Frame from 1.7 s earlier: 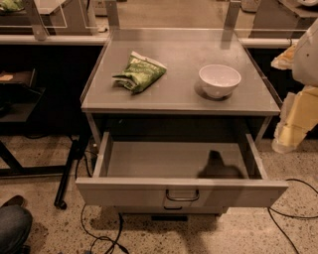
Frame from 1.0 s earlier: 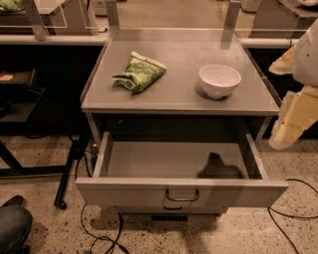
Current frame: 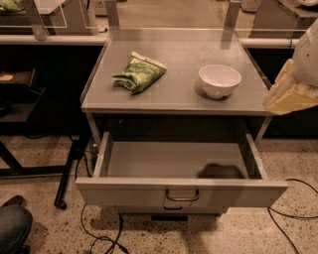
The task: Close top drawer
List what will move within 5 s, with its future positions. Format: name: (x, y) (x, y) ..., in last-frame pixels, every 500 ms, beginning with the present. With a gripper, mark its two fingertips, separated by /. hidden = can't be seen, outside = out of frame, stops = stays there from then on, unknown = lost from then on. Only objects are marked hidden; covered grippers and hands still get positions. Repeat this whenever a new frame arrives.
robot gripper with yellow fingers: (265, 103)/(267, 108) (271, 112)/(273, 117) (277, 120)/(279, 126) (264, 154)/(266, 160) (248, 179)/(251, 185) (245, 185)/(248, 191) (236, 193)/(238, 199) (227, 195)/(230, 201) (222, 193)/(225, 200) (221, 192)/(223, 199) (221, 189)/(223, 207)

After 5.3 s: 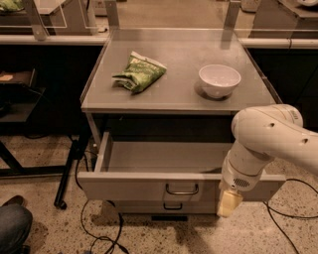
gray drawer with metal handle: (180, 167) (179, 160) (179, 156) (179, 156) (179, 156) (179, 156) (179, 156) (179, 155) (178, 154) (178, 154) (178, 150)
robot gripper with yellow fingers: (222, 186)/(223, 215) (225, 173)/(224, 224) (226, 168)/(224, 222) (222, 181)/(223, 209) (222, 191)/(224, 197) (219, 181)/(222, 186) (217, 169)/(220, 173) (216, 165)/(219, 170) (216, 165)/(219, 170) (217, 162)/(217, 177) (217, 156)/(216, 183)

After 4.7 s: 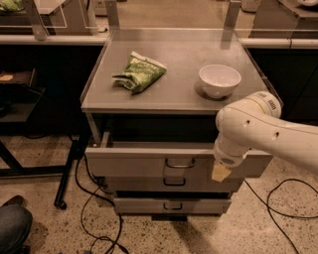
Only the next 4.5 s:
gray drawer with metal handle: (178, 154) (178, 148) (177, 143) stops
robot gripper with yellow fingers: (217, 161)/(217, 180) (217, 153)/(216, 184) (218, 146)/(215, 188) (216, 153)/(216, 177) (215, 160)/(218, 166) (213, 154)/(216, 158) (212, 149)/(215, 153) (212, 145)/(214, 153) (212, 142)/(213, 162) (213, 139)/(211, 171)

